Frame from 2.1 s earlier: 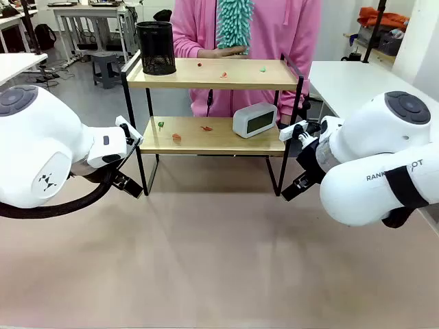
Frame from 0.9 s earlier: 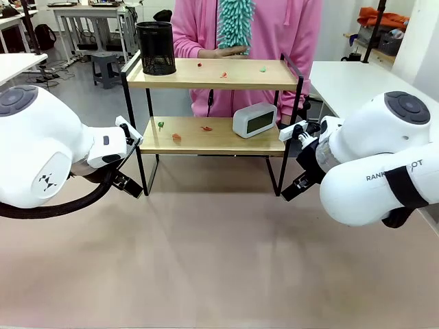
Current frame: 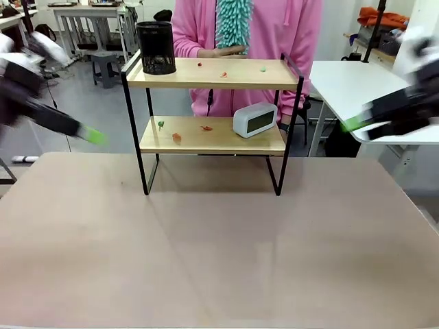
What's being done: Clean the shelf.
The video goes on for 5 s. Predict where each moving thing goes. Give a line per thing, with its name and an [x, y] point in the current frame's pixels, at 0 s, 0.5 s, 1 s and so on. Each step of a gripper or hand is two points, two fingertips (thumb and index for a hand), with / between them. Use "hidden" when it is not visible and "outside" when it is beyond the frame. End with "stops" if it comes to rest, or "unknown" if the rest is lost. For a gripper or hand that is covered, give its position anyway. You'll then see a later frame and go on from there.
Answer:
turquoise microfiber duster: [233, 21] [228, 21] [175, 30] [121, 39] [95, 59] [88, 73] [83, 72] [82, 72] [80, 71] stops
hand on the left: [228, 45]/[244, 47] [224, 44]/[240, 47] [185, 43]/[190, 49] [145, 42]/[140, 51] [127, 47]/[118, 61] [124, 53]/[115, 67] [121, 53]/[112, 67] stops
robot's left gripper: [103, 145]/[93, 138] outside outside outside outside outside outside [23, 58]/[34, 98] [43, 59]/[53, 99] [45, 56]/[55, 96] [53, 71]/[56, 81]
robot's right gripper: [364, 140]/[346, 129] outside outside outside stops

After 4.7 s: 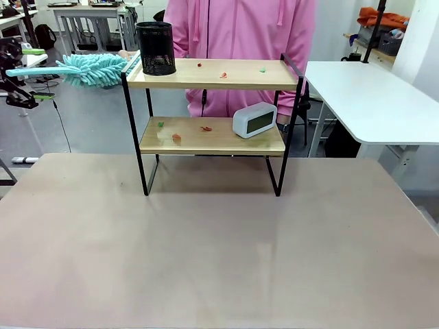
turquoise microfiber duster: [80, 70] [79, 68] [79, 67] [80, 65] [62, 81] [40, 110] [41, 141] [43, 165] stops
white digital clock: [254, 120] [254, 120] [254, 120] [254, 120] [254, 120] [254, 119] [250, 115] [244, 106] [242, 63] [240, 20] [237, 15]
hand on the left: [119, 51]/[110, 66] [118, 51]/[110, 67] [116, 67]/[113, 83] [131, 100]/[131, 114] [166, 126]/[161, 134] [167, 126]/[162, 134] [177, 126]/[172, 134] [188, 125]/[182, 134] stops
hand on the right: [276, 138]/[279, 148] [276, 138]/[279, 148] [275, 138]/[277, 147] [271, 134]/[273, 143] [262, 124]/[265, 132] [256, 114]/[259, 123] [250, 104]/[257, 117] [244, 94]/[250, 107] [247, 59]/[242, 60] [250, 23]/[234, 13] [248, 22]/[229, 10]
robot's left gripper: [47, 60]/[55, 93] [51, 64]/[57, 84] [54, 70]/[56, 76] [55, 71]/[56, 76] outside/[2, 65] outside outside outside stops

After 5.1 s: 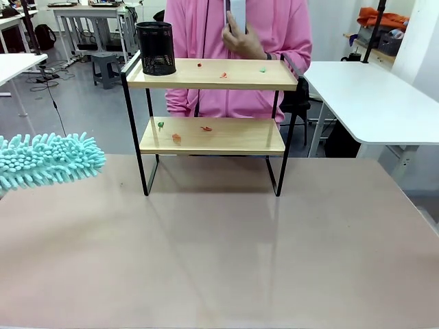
turquoise microfiber duster: [43, 162] [43, 163] [59, 191] [87, 185] [95, 184] [99, 187] [106, 167] [111, 151] [115, 142] [125, 135] [132, 129]
white digital clock: [236, 16] [244, 11] [260, 8] [273, 5] stops
hand on the left: [185, 127]/[179, 136] [187, 127]/[182, 136] [199, 126]/[194, 135] [208, 124]/[202, 133] [210, 124]/[205, 132] stops
hand on the right: [247, 23]/[228, 12] [256, 18]/[238, 4] [272, 12]/[253, 0] [284, 7]/[266, 0] stops
robot's left gripper: outside outside outside outside [25, 206]/[23, 205] [20, 208]/[19, 207] [50, 189]/[48, 189] [75, 177]/[71, 177] [86, 167]/[82, 168] [100, 161]/[95, 162] [120, 160]/[115, 161]

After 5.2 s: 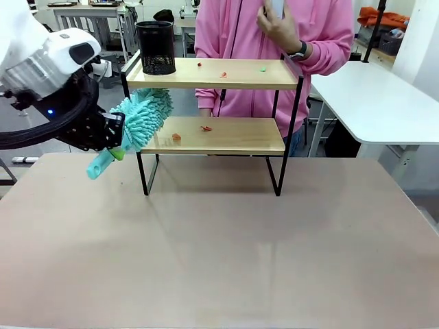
turquoise microfiber duster: [135, 127] [142, 123] [147, 122] [164, 130] [181, 138] [190, 164] [181, 179] [158, 161] [118, 126] [68, 82] [18, 38]
green paper scrap: [160, 125] [160, 125] hidden hidden hidden hidden [241, 204] stops
orange paper scrap: [176, 137] [176, 137] [176, 137] hidden hidden hidden hidden [234, 200] stops
red paper scrap: [206, 128] [206, 128] [206, 128] [218, 131] [229, 135] [248, 173] [261, 210] stops
robot's left gripper: [121, 158]/[116, 159] [133, 151]/[128, 152] [140, 151]/[135, 152] [147, 159]/[142, 159] [162, 164]/[158, 164] [165, 180]/[162, 179] [111, 195]/[112, 193] [96, 180]/[97, 178] outside outside outside

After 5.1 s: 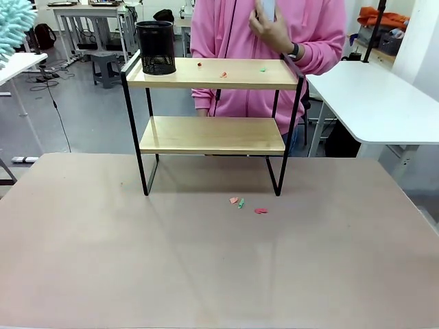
turquoise microfiber duster: [8, 29] [8, 27] [7, 26] [7, 25] [8, 26] [25, 24] [49, 18] [51, 20] [109, 33] [156, 48] [177, 51]
white digital clock: [265, 8] [258, 51] [251, 93] [247, 119] stops
black mesh pen holder: [156, 48] [156, 48] [156, 48] [157, 48] [178, 33] [216, 12] [224, 14] [226, 15] [237, 15] [253, 16] [260, 17]
hand on the left: [208, 123]/[203, 132] [200, 99]/[192, 107] [193, 75]/[181, 82] [183, 52]/[154, 45] [193, 25]/[157, 11] [216, 3]/[215, 9] [214, 1]/[229, 13] [218, 1]/[230, 16] [229, 0]/[241, 16] [246, 1]/[258, 16] [254, 1]/[265, 18]
hand on the right: [276, 8]/[257, 1] [264, 43]/[255, 44] [252, 79]/[254, 87] [256, 107]/[262, 118] [275, 124]/[279, 134] [278, 138]/[282, 147] [277, 140]/[280, 150] [278, 140]/[281, 150] [280, 140]/[283, 151] [284, 144]/[289, 155] [286, 145]/[291, 156]
robot's left gripper: outside outside outside outside outside outside [49, 37]/[49, 43] [29, 46]/[29, 52] [100, 56]/[96, 60] [151, 71]/[146, 74] [170, 66]/[165, 69]

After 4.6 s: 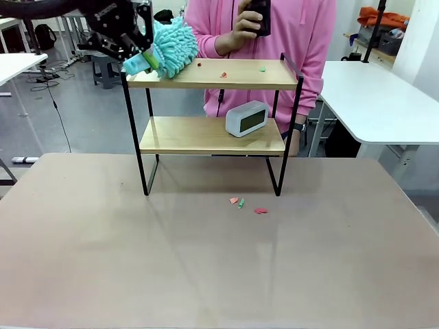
turquoise microfiber duster: [165, 51] [180, 51] [194, 56] [208, 61] [218, 67] [185, 92] [170, 73] [86, 48] [22, 48] [34, 126] [27, 121]
black mesh pen holder: [257, 16] [261, 17] [261, 19] [262, 22] [262, 23] [261, 23] [261, 25] [260, 24] [259, 22] [250, 13] [186, 36]
small red paper scrap: [200, 64] hidden hidden hidden hidden [257, 204] stops
orange paper scrap: [224, 75] [224, 75] [231, 78] [239, 82] hidden [241, 233] stops
green paper scrap: [263, 69] [263, 69] hidden hidden hidden [311, 223] [317, 220] stops
hand on the left: [250, 1]/[262, 16] [255, 1]/[265, 19] [256, 3]/[266, 21] [258, 6]/[267, 24] [259, 8]/[268, 27] [259, 8]/[268, 27] [257, 10]/[266, 28] [257, 8]/[266, 27] [255, 6]/[265, 25] [243, 1]/[255, 14] [197, 29]/[162, 15]
robot's left gripper: [156, 69]/[152, 72] [173, 68]/[168, 71] [188, 77]/[183, 79] [202, 85]/[197, 87] [191, 84]/[187, 86] [119, 93]/[119, 97] [102, 74]/[102, 79] outside outside [23, 139]/[21, 144] [2, 133]/[1, 138]

